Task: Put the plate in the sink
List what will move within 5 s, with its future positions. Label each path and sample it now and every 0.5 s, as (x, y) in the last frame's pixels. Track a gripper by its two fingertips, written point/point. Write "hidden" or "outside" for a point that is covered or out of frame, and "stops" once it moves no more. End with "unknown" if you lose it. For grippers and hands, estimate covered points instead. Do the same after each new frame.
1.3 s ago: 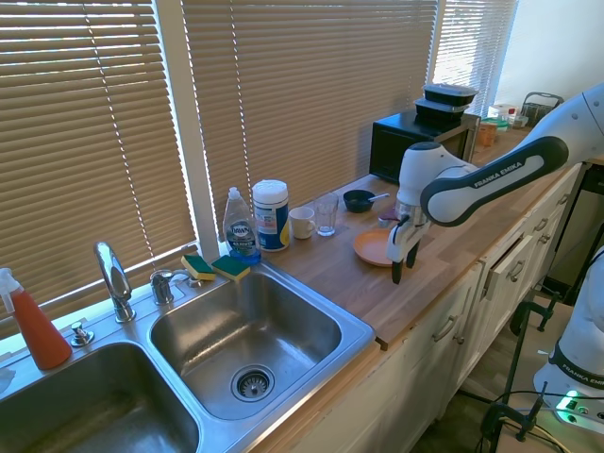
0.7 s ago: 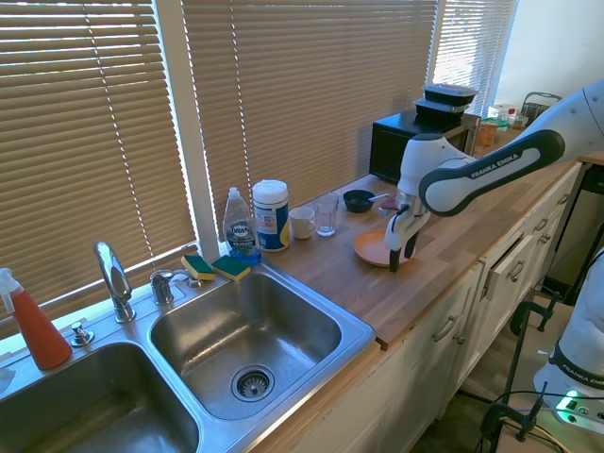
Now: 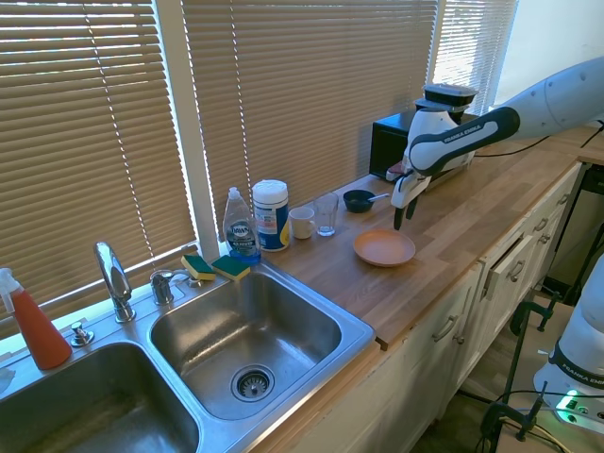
orange plate: (384, 247) (384, 247) (384, 247) (384, 248) (384, 248) (384, 249) (382, 250) (368, 246) (349, 243) (329, 254) (269, 306)
gripper: (405, 221)/(394, 232) (388, 228)/(381, 237) (389, 235)/(383, 244) (389, 238)/(384, 246) (387, 240)/(384, 244) (387, 241)/(387, 242) (386, 241)/(386, 241) (382, 232)/(382, 232) (362, 230)/(362, 230) (341, 241)/(341, 241) (284, 285)/(284, 285)

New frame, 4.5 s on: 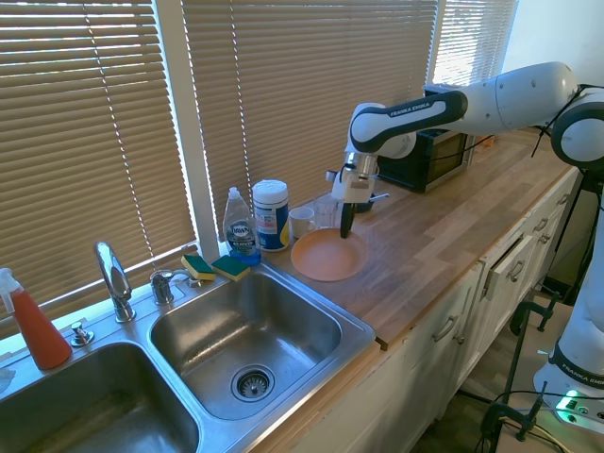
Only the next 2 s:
orange plate: (329, 254) (268, 309) (251, 357) (256, 371) (261, 384)
gripper: (338, 244)/(338, 244) (280, 288)/(280, 288) (264, 328)/(264, 328) (265, 340)/(265, 340) (266, 337)/(263, 341)

